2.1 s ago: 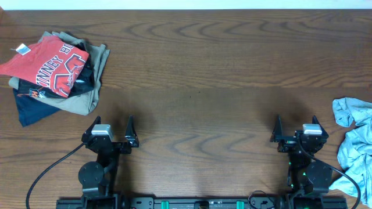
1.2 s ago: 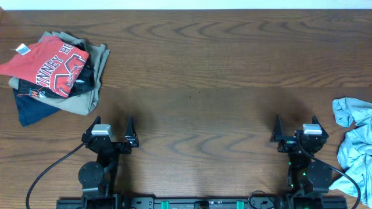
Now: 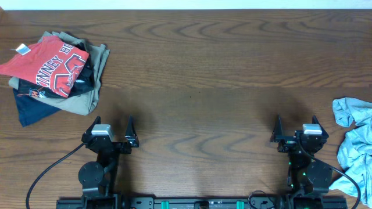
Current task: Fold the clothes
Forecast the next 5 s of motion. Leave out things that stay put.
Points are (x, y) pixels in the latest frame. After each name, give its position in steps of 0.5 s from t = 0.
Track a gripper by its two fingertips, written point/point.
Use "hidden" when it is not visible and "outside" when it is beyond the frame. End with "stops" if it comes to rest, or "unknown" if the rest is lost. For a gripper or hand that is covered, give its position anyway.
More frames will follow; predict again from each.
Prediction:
light blue t-shirt: (357, 148) (357, 148) (357, 148) (357, 148) (357, 148) (357, 148) (357, 148) (357, 148) (357, 148) (356, 145) (349, 133)
robot's left gripper: (100, 118)/(130, 120) (100, 118)/(130, 120) (100, 118)/(130, 120) (100, 118)/(130, 120) (100, 119)/(130, 120) (101, 120)/(128, 119) (101, 108)/(127, 103) (102, 90)/(128, 84) (101, 90)/(129, 85) (101, 90)/(129, 85) (100, 85)/(128, 81)
robot's right gripper: (279, 116)/(312, 117) (279, 116)/(312, 117) (279, 116)/(312, 117) (279, 116)/(312, 117) (279, 116)/(312, 117) (288, 112)/(320, 119) (302, 86)/(334, 94) (309, 95)/(338, 105) (335, 115)/(355, 130) (345, 115)/(345, 115) (367, 23)/(369, 25)

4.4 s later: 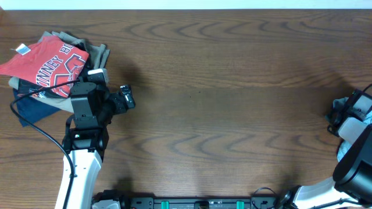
light blue t-shirt: (357, 147) (350, 135) (343, 123) (337, 110) (337, 110) (323, 103) (276, 82) stops
robot's left gripper: (101, 90)/(129, 85) (101, 87)/(128, 82) (100, 86)/(128, 81) (101, 87)/(128, 83) (101, 87)/(128, 83) (98, 85)/(126, 80) (97, 80)/(125, 76) (101, 81)/(128, 77) (138, 86)/(163, 87) (170, 69)/(194, 72) (185, 80)/(206, 84)
robot's right gripper: (346, 118)/(346, 118) (360, 45)/(360, 45) (332, 38)/(356, 54) (309, 96)/(333, 108) (310, 123)/(330, 133) (293, 104)/(293, 104) (221, 74)/(242, 76) (264, 88)/(285, 96) (296, 121)/(307, 127) (310, 148)/(310, 148) (308, 145)/(312, 148)

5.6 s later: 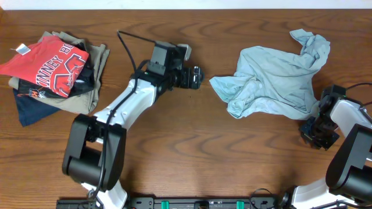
light blue t-shirt: (275, 81) (275, 81) (275, 81) (263, 79) (225, 72) (196, 65) (196, 66) (196, 66) (189, 72) (177, 81) (177, 81)
robot's left gripper: (183, 69)/(205, 74) (203, 72)/(224, 79) (219, 81)/(226, 84) (197, 69)/(197, 70) (144, 22)/(144, 22) (129, 46)/(153, 40) (186, 83)/(209, 75) (213, 96)/(228, 90) (183, 115)/(183, 115) (132, 113)/(132, 113) (133, 113)/(134, 113)
robot's right gripper: (308, 143)/(313, 146) (308, 142)/(312, 146) (307, 142)/(312, 146) (300, 132)/(302, 133) (289, 105)/(294, 107) (284, 104)/(291, 107) (284, 105)/(291, 108) (284, 106)/(291, 109) (286, 96)/(294, 100) (255, 74)/(268, 76) (234, 90)/(243, 89)

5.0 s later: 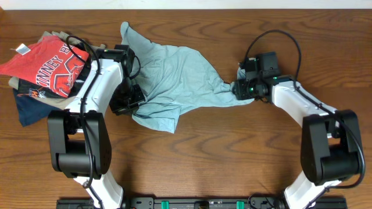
light blue t-shirt: (177, 81) (179, 79) (183, 74) (183, 74) (183, 74) (183, 77) (189, 84) (197, 92) (197, 93) (197, 91) (192, 82)
robot's right gripper: (234, 90)/(243, 89) (277, 30)/(280, 30) (279, 56)/(305, 65) (251, 77)/(273, 80) (236, 73)/(255, 77) (245, 72)/(245, 72) (286, 64)/(289, 66) (274, 82)/(285, 86) (268, 100)/(283, 103) (302, 75)/(305, 76) (288, 72)/(313, 78)

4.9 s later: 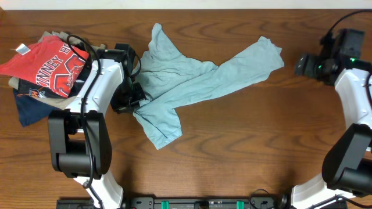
robot's right gripper: (295, 65)/(321, 72) (277, 72)/(293, 76) (272, 75)/(284, 82) (273, 71)/(278, 74) (286, 75)/(286, 75) (281, 71)/(290, 82) (271, 68)/(278, 74) (289, 74)/(289, 74) (284, 72)/(290, 79) (276, 70)/(283, 78) (276, 66)/(280, 72)

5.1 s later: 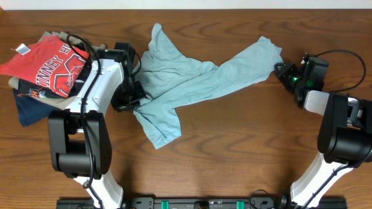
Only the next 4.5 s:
light blue t-shirt: (192, 82) (193, 82) (196, 84) (199, 86) (203, 89) (208, 95) (211, 99) stops
robot's right gripper: (276, 66)/(281, 72) (273, 64)/(277, 69) (275, 67)/(275, 67) (294, 72)/(294, 72) (296, 127)/(296, 127) (308, 131)/(311, 132) (299, 134)/(312, 143) (296, 125)/(310, 136) (296, 130)/(303, 135) (300, 128)/(300, 128)

